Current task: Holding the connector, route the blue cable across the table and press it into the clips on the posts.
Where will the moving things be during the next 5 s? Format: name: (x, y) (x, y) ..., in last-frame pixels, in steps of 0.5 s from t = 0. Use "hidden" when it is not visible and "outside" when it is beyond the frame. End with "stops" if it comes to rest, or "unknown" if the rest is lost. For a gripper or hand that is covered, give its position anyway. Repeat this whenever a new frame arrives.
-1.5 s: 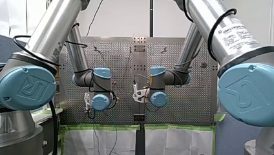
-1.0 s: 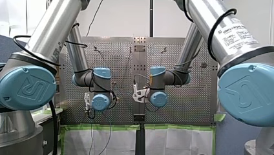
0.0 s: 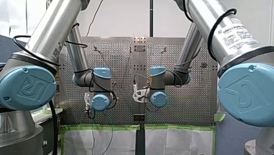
thin blue cable with connector: (107, 125) (107, 125) (107, 125) (106, 125) (106, 126) (105, 128) (105, 128) (106, 124) (106, 117) (105, 112) (104, 106)
robot's left gripper: (112, 94) (112, 94) (112, 94) (112, 93) (112, 93) (109, 98) (109, 98) (110, 93) (102, 85) (97, 76) (96, 67)
robot's right gripper: (146, 92) (146, 92) (146, 92) (146, 92) (145, 106) (145, 109) (145, 109) (145, 99) (139, 80) (134, 66) (130, 70)

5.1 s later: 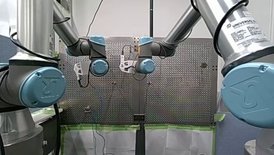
thin blue cable with connector: (104, 105) (103, 102) (102, 99) (102, 97) (100, 95) stops
robot's left gripper: (96, 65) (94, 53) (91, 51) (88, 47) (90, 48) (88, 47) (87, 47) (88, 52) (86, 52) (84, 55) (85, 56)
robot's right gripper: (129, 69) (124, 62) (123, 55) (119, 54) (117, 54) (116, 56) (116, 49) (118, 42) (116, 47) (117, 51) (118, 55)

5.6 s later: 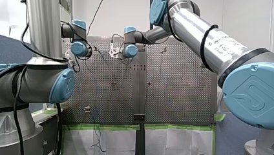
robot's left gripper: (89, 51) (93, 52) (96, 48) (101, 47) (103, 49) (103, 51) (103, 50) (103, 50) (102, 51) (102, 52) (103, 58)
robot's right gripper: (119, 56) (119, 57) (119, 57) (122, 57) (123, 58) (123, 58) (124, 58) (124, 59) (124, 60) (124, 61) (124, 65)

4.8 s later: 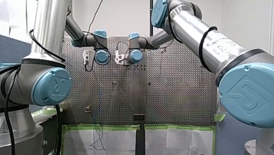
thin blue cable with connector: (103, 93) (103, 93) (103, 92) (102, 92) (102, 91) (102, 90) (102, 89) (101, 88) stops
robot's left gripper: (103, 55) (102, 63) (101, 71) (102, 78) (103, 82) (105, 84) (106, 84) (104, 81) (103, 82) (103, 85) (104, 83)
robot's right gripper: (124, 64) (124, 69) (125, 75) (125, 79) (126, 83) (127, 82) (129, 81) (131, 81) stops

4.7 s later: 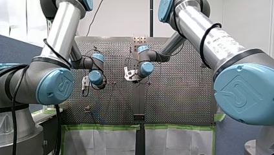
robot's left gripper: (103, 84) (105, 81) (109, 77) (113, 79) (119, 83) (121, 82) (123, 81) (123, 83) (123, 82) (122, 82) (121, 83)

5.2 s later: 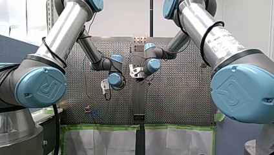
thin blue cable with connector: (103, 85) (103, 85) (103, 84) (104, 83) (106, 80) (107, 77) (107, 77) (107, 77) stops
robot's left gripper: (121, 83) (121, 82) (121, 81) (122, 72) (121, 61) (120, 48) (122, 51) stops
robot's right gripper: (137, 79) (138, 79) (138, 79) (139, 69) (138, 55) (139, 41) (140, 42) (142, 47) (146, 48) (149, 49) (151, 49)

